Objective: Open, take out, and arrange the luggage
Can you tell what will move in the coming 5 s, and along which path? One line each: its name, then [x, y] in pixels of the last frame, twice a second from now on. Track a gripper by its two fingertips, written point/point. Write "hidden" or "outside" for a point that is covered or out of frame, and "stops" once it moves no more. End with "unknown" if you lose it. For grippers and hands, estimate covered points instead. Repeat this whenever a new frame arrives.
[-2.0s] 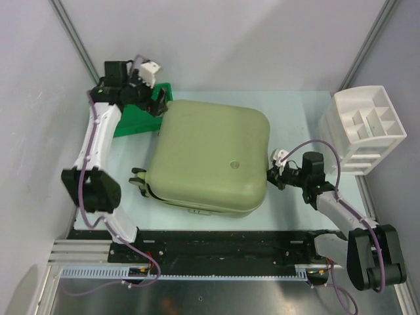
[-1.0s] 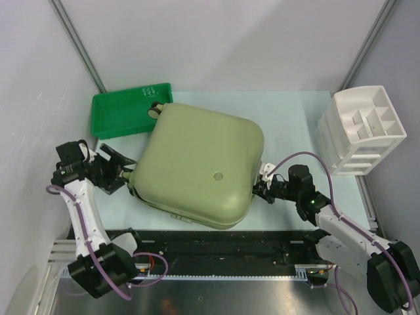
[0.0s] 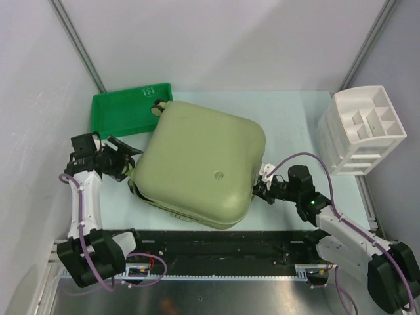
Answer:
robot's left gripper: [133, 169]/[141, 152] [129, 176]/[137, 157] [131, 172]/[136, 158] [132, 170]/[137, 153] [127, 165]/[133, 146] [124, 176]/[131, 157] [125, 176]/[130, 161] [125, 174]/[128, 163] [121, 169]/[125, 157] [121, 165]/[126, 154] [124, 153]/[130, 143]
robot's right gripper: [248, 191]/[248, 191] [248, 191]/[248, 191] [248, 191]/[248, 191] [246, 191]/[246, 191] [245, 191]/[245, 191] [245, 191]/[245, 191] [245, 191]/[245, 191] [245, 191]/[245, 191] [253, 180]/[253, 180] [263, 152]/[263, 152] [257, 135]/[257, 135]

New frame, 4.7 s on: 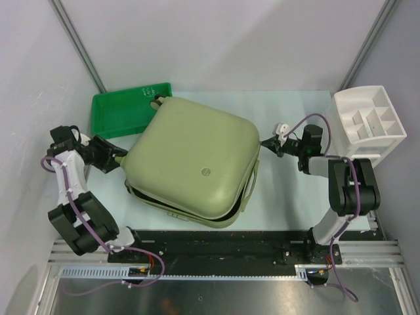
light green suitcase: [190, 161] [193, 158] [192, 167] [193, 164] [191, 166] [190, 169] [190, 169] [191, 168] [200, 156] [211, 149] [215, 148]
robot's left gripper: [121, 163]/[126, 152] [126, 146]/[135, 137] [132, 131]/[141, 125] [131, 131]/[141, 125] [126, 141]/[134, 134] [120, 150]/[132, 141] [117, 153]/[129, 142] [116, 156]/[128, 144] [125, 165]/[137, 152] [148, 158]/[160, 149] [162, 137]/[173, 129]
robot's right gripper: [262, 142]/[262, 142] [255, 137]/[255, 137] [253, 162]/[253, 162] [248, 154]/[248, 154] [263, 143]/[275, 126] [259, 177]/[271, 172] [247, 206]/[254, 211] [240, 205]/[242, 207] [264, 168]/[265, 168] [277, 129]/[288, 134] [258, 161]/[270, 147]

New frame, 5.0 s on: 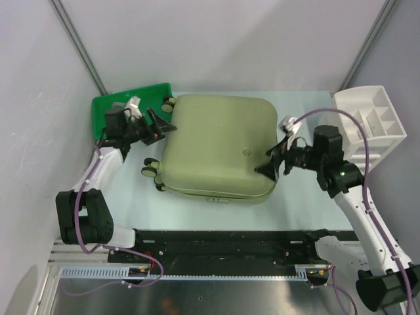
light green suitcase: [215, 148] [229, 140] [242, 124] [240, 119] [240, 119] [240, 119] [240, 119] [242, 118] [246, 115] [244, 109] [237, 98]
robot's left gripper: [166, 136]/[177, 128] [184, 128]/[193, 120] [194, 114]/[203, 106] [184, 110]/[196, 107] [163, 148]/[174, 142] [182, 146]/[187, 138] [186, 137]/[188, 131] [187, 131]/[187, 123] [186, 112]/[185, 104] [152, 96]/[152, 87] [189, 125]/[199, 143]
robot's right gripper: [255, 168]/[266, 153] [243, 211]/[246, 193] [247, 177]/[256, 163] [242, 173]/[253, 158] [251, 162]/[267, 145] [252, 169]/[266, 152] [250, 172]/[264, 155] [249, 183]/[260, 163] [242, 157]/[255, 140] [247, 102]/[265, 87] [243, 66]/[263, 50]

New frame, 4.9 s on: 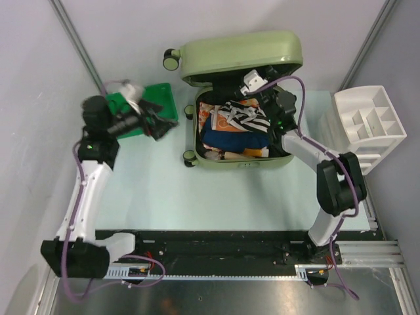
light green suitcase: [238, 100] [236, 92] [235, 86] stops
green plastic tray: [135, 112] [135, 112] [135, 112] [135, 112] [135, 112] [135, 112] [135, 112] [134, 118] [136, 149] [135, 154] [135, 154]
black and white striped cloth: [251, 119] [251, 119] [251, 120] [251, 125] [251, 128] stops
robot's left gripper: [165, 108]/[178, 121] [223, 153]/[225, 172] [231, 166]/[231, 167] [229, 174]/[229, 174] [224, 172]/[225, 189] [182, 116]/[193, 139] [139, 113]/[151, 128] [141, 131]/[147, 140] [145, 170]/[146, 172] [139, 164]/[144, 184] [143, 137]/[156, 154]
robot's right gripper: [243, 75]/[263, 60] [247, 43]/[269, 29] [248, 35]/[270, 21] [253, 33]/[275, 19] [258, 38]/[279, 25] [255, 60]/[277, 42] [254, 91]/[272, 73] [254, 109]/[271, 92] [256, 119]/[272, 103] [253, 133]/[265, 119] [232, 136]/[235, 131]

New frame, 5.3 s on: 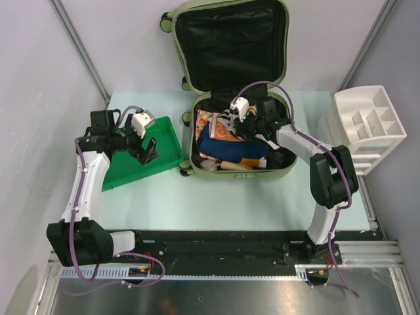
black and white striped cloth: [251, 128] [252, 127] [253, 127] [254, 127] [255, 126] [252, 124] [240, 127] [225, 135] [225, 133] [197, 130] [165, 143]
robot's left gripper: [145, 138]/[159, 154] [147, 140]/[161, 155] [151, 136]/[164, 150] [150, 129]/[165, 141] [151, 126]/[166, 135] [152, 121]/[169, 126] [183, 125]/[197, 115] [202, 132]/[212, 120] [212, 126]/[213, 125] [185, 124]/[185, 124] [137, 138]/[137, 138]
robot's right gripper: [237, 134]/[239, 131] [237, 107]/[246, 99] [233, 122]/[244, 108] [230, 133]/[239, 122] [234, 118]/[241, 110] [236, 115]/[237, 115] [217, 116]/[217, 116] [205, 132]/[205, 132] [200, 133]/[200, 133] [200, 140]/[208, 124] [213, 129]/[223, 115]

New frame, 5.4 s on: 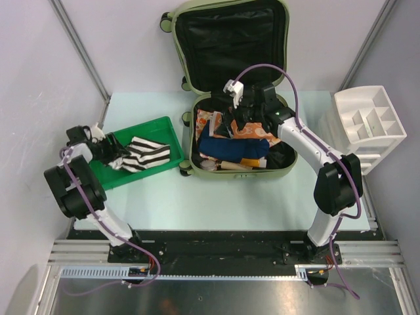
black and white striped cloth: [140, 155] [112, 157] [143, 143] [145, 148] [150, 151] [150, 148] [151, 148] [149, 149] [149, 151] stops
robot's left gripper: [120, 159]/[129, 153] [98, 137]/[117, 133] [125, 129]/[144, 130] [139, 134]/[155, 135] [168, 152]/[175, 147] [160, 140]/[163, 138] [159, 142]/[163, 141] [133, 125]/[141, 124] [124, 127]/[134, 123] [149, 151]/[156, 149] [140, 144]/[154, 140]
robot's right gripper: [215, 132]/[225, 117] [234, 132]/[246, 118] [240, 136]/[250, 123] [238, 137]/[248, 124] [228, 138]/[238, 125] [178, 142]/[182, 125] [164, 140]/[166, 126] [169, 136]/[169, 136] [168, 136]/[168, 136] [164, 141]/[170, 126] [213, 112]/[222, 99]

